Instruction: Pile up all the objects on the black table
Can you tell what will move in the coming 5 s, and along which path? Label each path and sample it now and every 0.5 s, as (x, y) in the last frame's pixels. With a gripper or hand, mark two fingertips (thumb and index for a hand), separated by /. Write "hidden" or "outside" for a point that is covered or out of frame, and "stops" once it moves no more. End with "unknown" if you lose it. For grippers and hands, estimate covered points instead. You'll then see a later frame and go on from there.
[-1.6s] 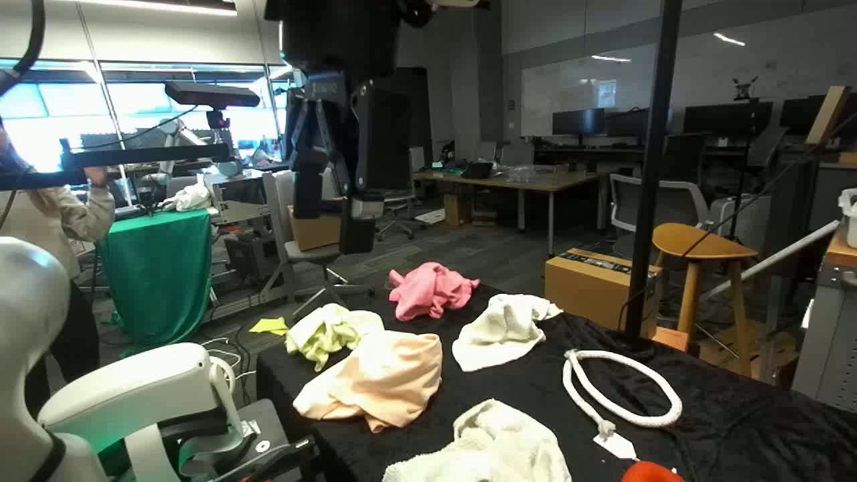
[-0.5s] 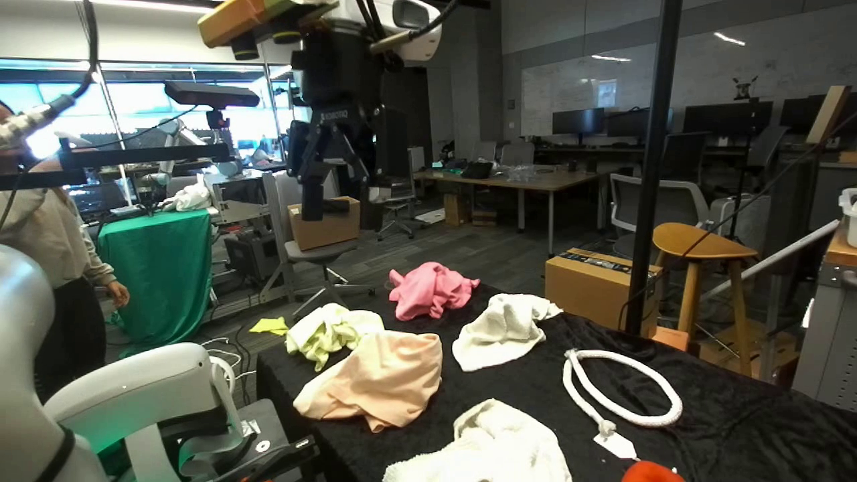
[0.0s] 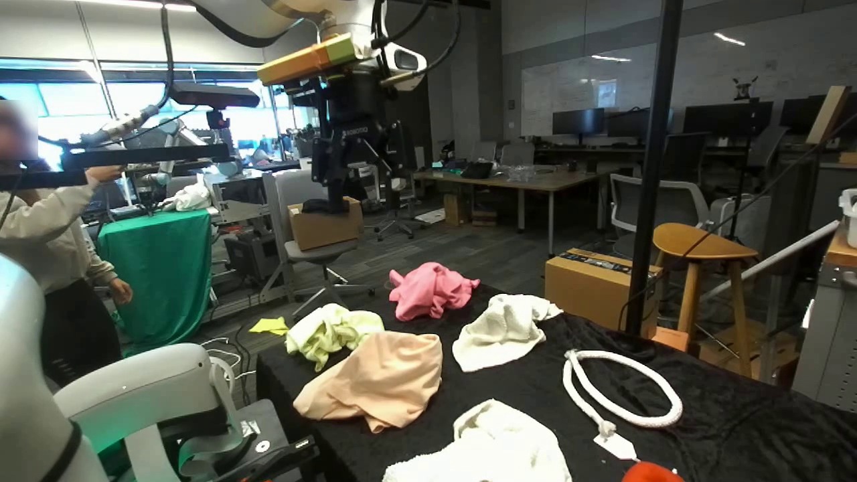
human hand on the left: (110, 166)/(123, 170) (130, 170)/(144, 173) (151, 173)/(164, 176) (170, 177)/(184, 179) (177, 178)/(191, 175) (183, 193)/(195, 193) (195, 205)/(209, 205) (203, 215)/(217, 217) (200, 223)/(214, 227) (195, 221)/(208, 225) (194, 221)/(206, 225)
human hand on the right: (115, 297)/(123, 304) (126, 292)/(133, 299) (136, 287)/(142, 294) (146, 282)/(151, 289) (143, 277)/(149, 284) (138, 277)/(144, 284) (140, 277)/(146, 284) (144, 277)/(149, 284) stops
gripper: (395, 208)/(342, 213) (414, 214)/(365, 217) (405, 214)/(364, 217) (398, 221)/(361, 223) (387, 229)/(355, 229) (396, 237)/(366, 238) (421, 254)/(392, 256) (438, 261)/(410, 261) (449, 277)/(423, 274) (444, 288)/(418, 283) (429, 290)/(415, 286)

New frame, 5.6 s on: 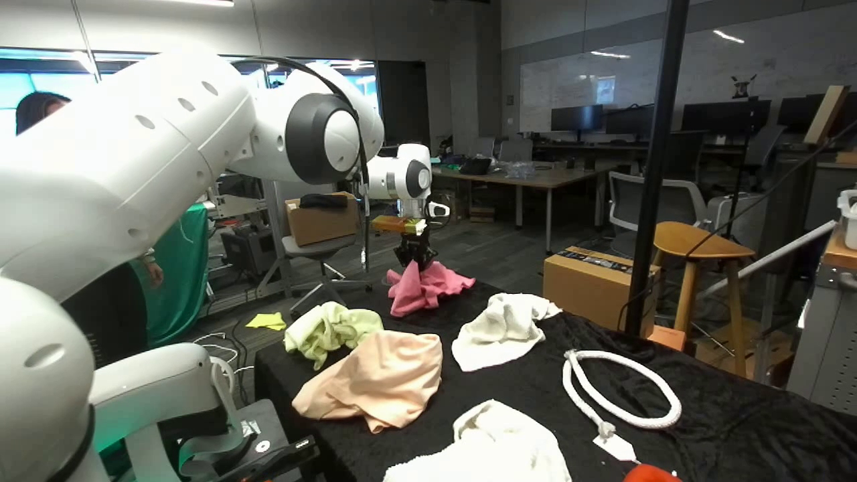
pink cloth: (426, 287) (447, 256) (469, 226) (528, 237) (567, 275) (586, 334) (591, 390) stops
human hand on the left: outside outside (153, 178)/(166, 182) (134, 196)/(148, 201) (125, 213)/(137, 219) (111, 223)/(122, 231) (81, 236)/(89, 246) (59, 249)/(64, 260) outside outside outside
human hand on the right: (150, 280)/(155, 287) (149, 280)/(154, 287) (147, 281)/(153, 288) (142, 284)/(147, 292) (141, 289)/(147, 296) (141, 292)/(146, 299) (141, 293)/(147, 300) (139, 293)/(145, 301) (136, 291)/(141, 299) (132, 290)/(139, 298) (129, 289)/(136, 297)
gripper: (419, 283)/(416, 283) (421, 240)/(418, 240) (471, 210)/(468, 211) (533, 213)/(530, 214) (573, 250)/(570, 250) (598, 279)/(583, 279) (621, 306)/(587, 301) (623, 396)/(591, 370) (603, 467)/(581, 420) outside/(596, 444) outside/(612, 455)

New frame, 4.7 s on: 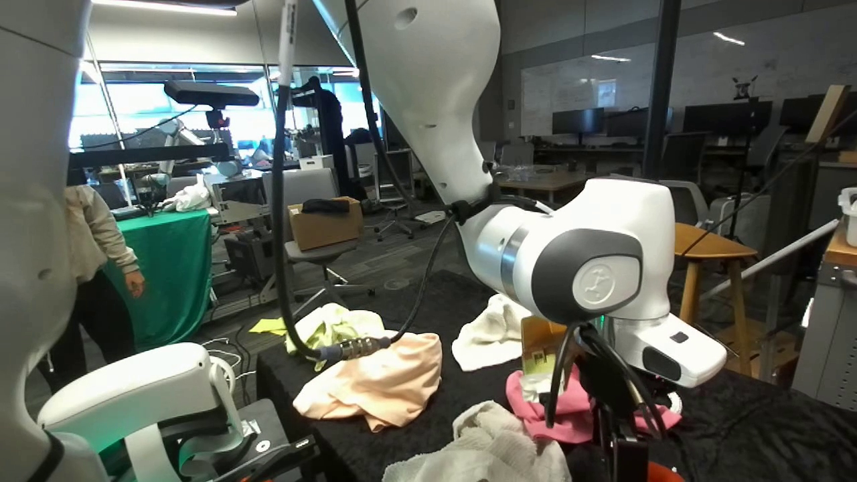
red plush radish with green leaves: (653, 478) hidden (653, 478) (653, 478) (647, 476) (634, 451) (607, 382) (588, 366) (584, 372) (581, 380) (581, 380)
human hand on the left: outside outside outside outside outside (64, 228)/(74, 237) (100, 237)/(114, 242) (114, 258)/(129, 262) (118, 261)/(132, 266) (120, 262)/(135, 268) (128, 241)/(144, 244)
gripper: outside/(601, 447) outside/(619, 461) outside/(633, 471) outside/(645, 477) outside (614, 450)/(609, 440) (576, 369)/(570, 363) (557, 350)/(552, 345) (563, 365)/(559, 360) (551, 374)/(547, 369) (550, 374)/(536, 356)

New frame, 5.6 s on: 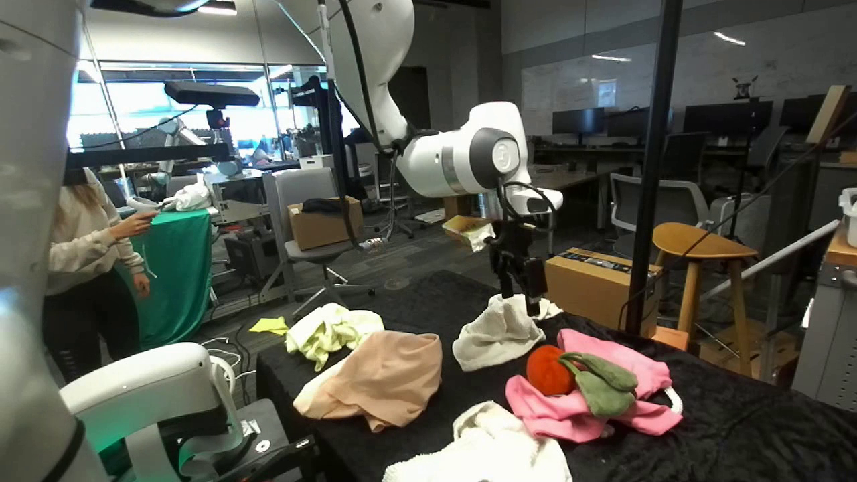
small white cloth: (502, 331) (502, 331) (502, 331) (502, 331) (502, 331) (503, 332) (503, 333) (503, 334) (503, 331) (503, 328) (532, 331)
human hand on the left: (138, 213)/(155, 214) (153, 222)/(170, 225) (168, 232)/(185, 235) (182, 242)/(199, 246) (179, 247)/(195, 251) (178, 251)/(193, 255) (176, 259)/(190, 264) (174, 264)/(189, 269) outside outside outside
gripper: (535, 314)/(510, 298) (498, 288)/(473, 277) (483, 286)/(459, 276) (487, 295)/(463, 284) (501, 318)/(476, 305) (516, 321)/(491, 308) (527, 323)/(504, 309) (531, 337)/(513, 322) (527, 329)/(520, 323) (523, 314)/(519, 311) (540, 300)/(535, 297)

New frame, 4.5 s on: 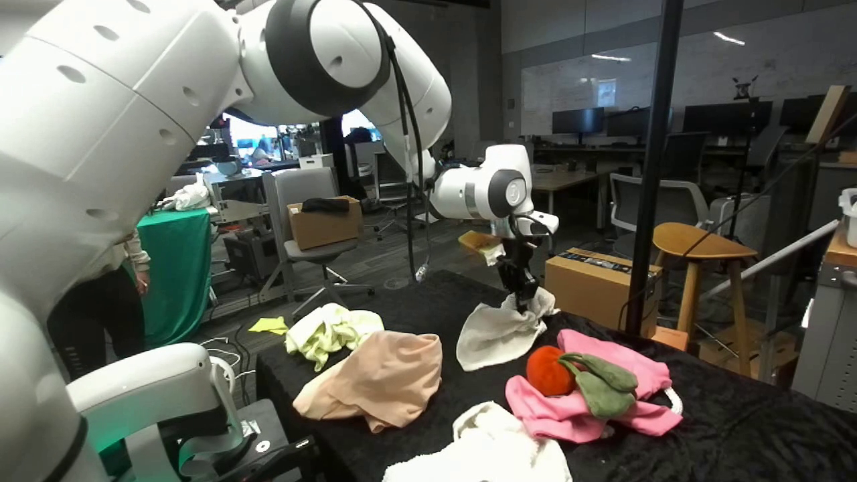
small white cloth: (503, 328) (534, 331) (564, 333) (566, 341) stops
human hand on the left: outside outside (107, 245)/(122, 250) (100, 239)/(115, 245) (71, 212)/(87, 217) (29, 212)/(48, 218) outside outside outside outside outside
gripper: (523, 312)/(519, 310) (543, 301)/(538, 297) (577, 326)/(573, 322) (580, 340)/(571, 331) (567, 333)/(547, 311) (532, 322)/(509, 298) (480, 374)/(460, 339) (461, 433)/(442, 387) (470, 471)/(447, 418) outside/(449, 450) outside/(458, 454)

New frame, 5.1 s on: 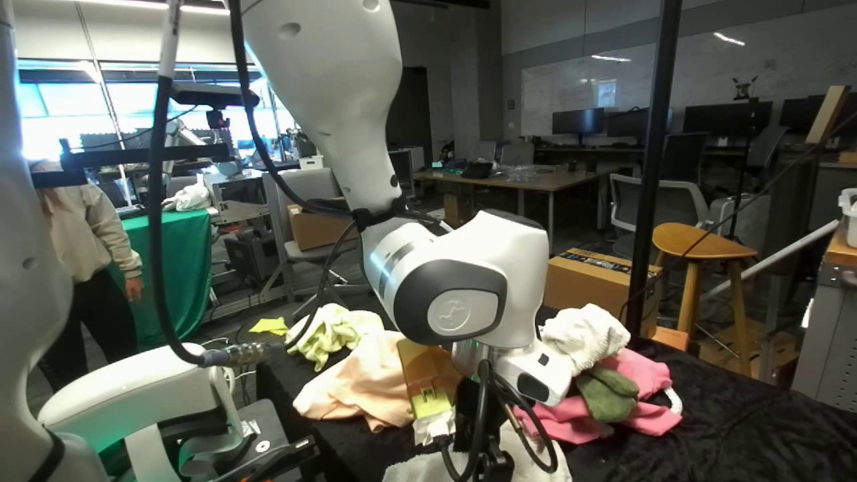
large frayed white towel: (487, 458) (489, 459) (489, 456) (502, 434) (524, 400) (537, 367) (545, 368) (546, 378) (542, 386) stops
human hand on the left: outside outside (39, 220)/(54, 226) (51, 217)/(66, 224) (72, 213)/(87, 219) (92, 218)/(107, 225) (101, 238)/(115, 244) (99, 244)/(114, 250) (95, 239)/(110, 244) (87, 232)/(103, 237) (77, 223)/(94, 227)
gripper: outside/(460, 457) outside/(467, 476) (479, 469)/(476, 463) (509, 397)/(506, 393) (524, 329)/(522, 326) (537, 292)/(535, 290) (554, 296)/(553, 294) (562, 331)/(562, 328) (556, 346)/(556, 342) (551, 342)/(546, 322) (542, 308)/(527, 282)

